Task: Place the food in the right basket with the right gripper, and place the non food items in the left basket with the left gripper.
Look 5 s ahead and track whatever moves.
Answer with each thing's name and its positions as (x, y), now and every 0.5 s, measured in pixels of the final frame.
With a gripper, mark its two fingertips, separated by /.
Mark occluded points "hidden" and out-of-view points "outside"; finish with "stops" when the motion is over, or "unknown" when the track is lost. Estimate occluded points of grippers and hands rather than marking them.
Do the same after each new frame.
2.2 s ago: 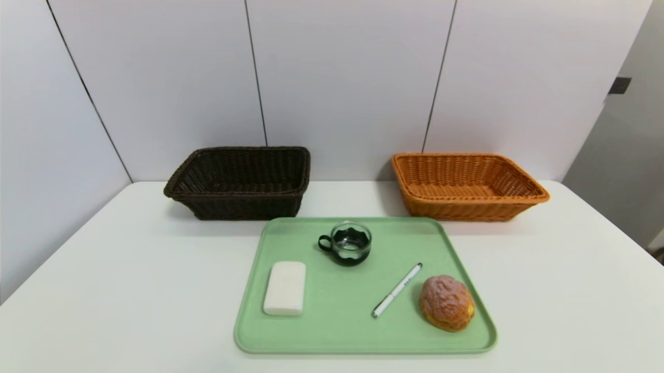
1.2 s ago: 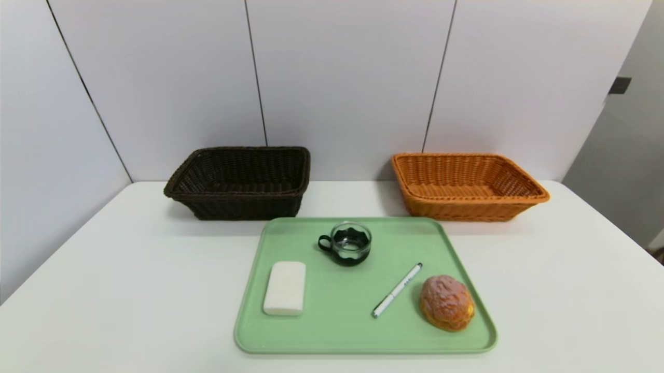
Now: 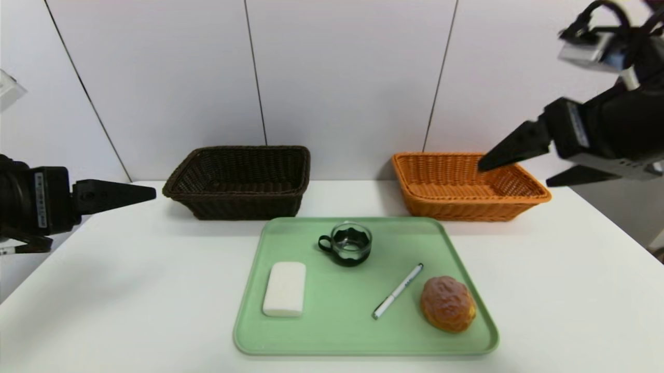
round bread bun: (447, 303) (447, 303) (447, 303) (447, 303) (447, 303) (447, 303) (445, 303) (440, 273) (434, 221) (433, 185) (439, 166)
robot's left gripper: (94, 199)/(152, 192) (142, 223)/(201, 223) (181, 224)/(238, 221) (203, 226)/(258, 224) (204, 233)/(259, 231) (204, 234)/(259, 233) (204, 234)/(259, 233) (203, 236)/(258, 235) (199, 241)/(255, 240) stops
robot's right gripper: (484, 174)/(548, 186) (445, 247)/(515, 251) (438, 279)/(506, 276) (424, 293)/(489, 291) (416, 302)/(478, 301) (416, 307)/(477, 306) (419, 308)/(471, 308) (425, 304)/(453, 305) (420, 258)/(448, 260) (422, 143)/(445, 151) (431, 153)/(451, 161)

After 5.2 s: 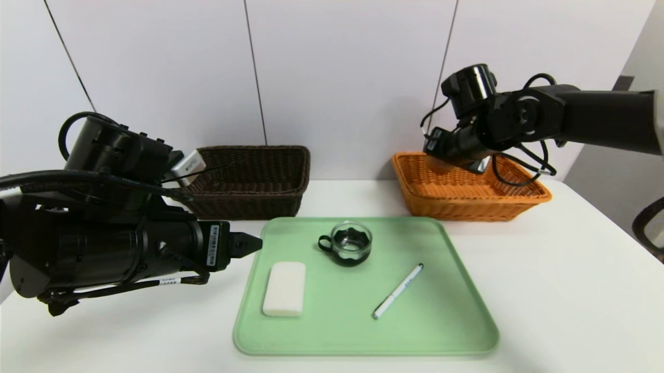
round bread bun: (441, 159) (447, 170) (449, 179) (448, 182) (447, 183) hidden hidden hidden hidden hidden hidden
robot's left gripper: (202, 241)/(259, 242) (215, 231)/(269, 231) (217, 227)/(271, 226) (218, 219)/(272, 217) (220, 215)/(274, 213) (219, 211)/(273, 209) (218, 217)/(274, 216) (216, 230)/(272, 231) (213, 236)/(269, 237) (215, 237)/(271, 239) (218, 239)/(274, 242)
robot's right gripper: (435, 155)/(454, 163) (444, 169)/(462, 176) (444, 174)/(463, 182) (441, 173)/(473, 185) (441, 168)/(478, 183) (449, 144)/(492, 161) (403, 158)/(453, 184) (349, 192)/(399, 224) (320, 205)/(366, 234) (313, 214)/(357, 240) (319, 226)/(363, 246)

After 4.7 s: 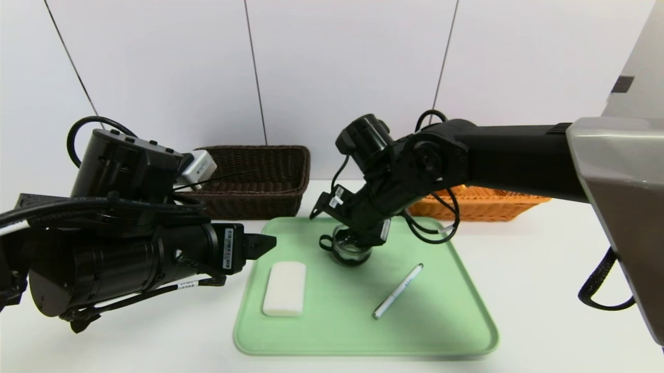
glass cup with black handle: (348, 243) (355, 246) (358, 248) (358, 252) (359, 254) (359, 254) (359, 254) (359, 254) (359, 254) (359, 252) (355, 249)
robot's right gripper: (314, 219)/(357, 244) (325, 231)/(370, 249) (325, 229)/(370, 247) (316, 226)/(360, 245) (304, 229)/(350, 247) (312, 238)/(360, 250) (312, 245)/(361, 249) (311, 249)/(360, 248) (312, 253)/(360, 249) (319, 255)/(352, 251) (334, 252)/(337, 252)

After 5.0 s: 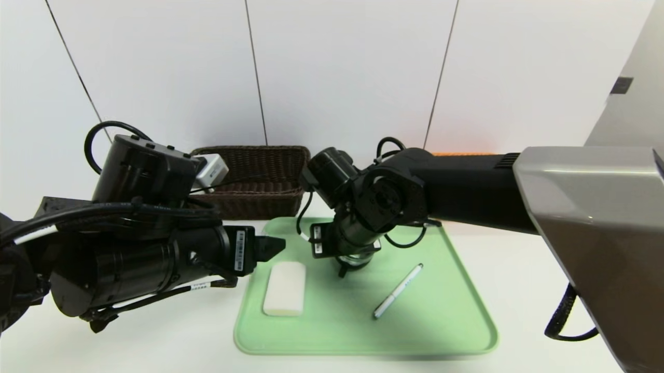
glass cup with black handle: (355, 249) (356, 244) (335, 204) (313, 162) (292, 119) (290, 134) (289, 148) (286, 162) (261, 173) (236, 184) (232, 188)
robot's left gripper: (224, 239)/(279, 241) (224, 239)/(279, 240) (222, 238)/(277, 239) (218, 235)/(274, 234) (213, 230)/(270, 228) (214, 231)/(271, 230) (215, 233)/(272, 232) (219, 234)/(275, 234) stops
robot's right gripper: (334, 252)/(337, 252) (335, 246)/(338, 245) (335, 202)/(338, 201) (302, 129)/(304, 130) (272, 116)/(275, 116) (264, 126)/(266, 126) (275, 146)/(277, 146) (272, 158)/(274, 157) (270, 166)/(274, 165) (260, 165)/(284, 160) (259, 113)/(298, 112)

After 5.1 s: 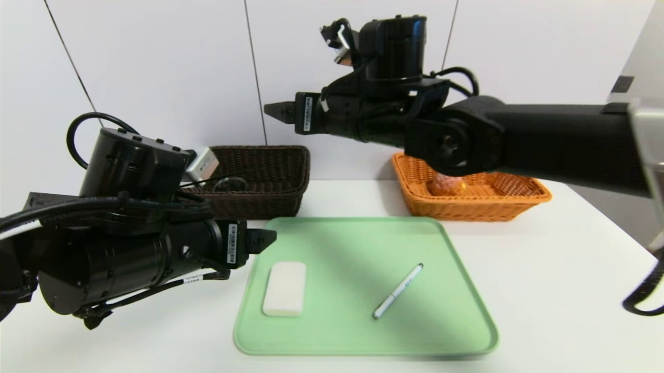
robot's left gripper: (216, 232)/(272, 234) (206, 226)/(264, 231) (190, 237)/(252, 244) (208, 243)/(279, 248) (241, 264)/(307, 275) (242, 279)/(308, 291) (238, 281)/(305, 294) (233, 279)/(299, 293) (254, 278)/(316, 291) (272, 278)/(332, 285) (262, 280)/(320, 287)
robot's right gripper: (268, 109)/(311, 107) (336, 123)/(387, 115) (455, 194)/(513, 176) (555, 254)/(636, 245) (587, 276)/outside (529, 247)/(602, 243) (508, 203)/(571, 202) (541, 202)/(610, 206) (539, 214)/(606, 217) (538, 219)/(606, 222) (535, 221)/(602, 223)

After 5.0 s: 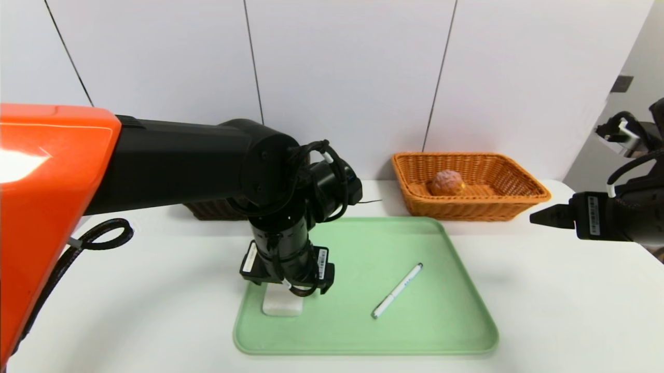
white soap bar: (285, 288) (285, 288) (285, 288) (285, 288) (285, 288) (285, 288) (285, 288) (285, 288) (284, 280) (281, 270) (270, 239)
robot's left gripper: (262, 280)/(320, 287) (257, 281)/(314, 286) (257, 283)/(313, 286) (256, 285)/(312, 286) (258, 288)/(314, 287) (257, 288)/(313, 286) (256, 288)/(311, 286) (265, 289)/(303, 288) (268, 289)/(299, 288) (269, 267)/(302, 264) (240, 201)/(275, 194)

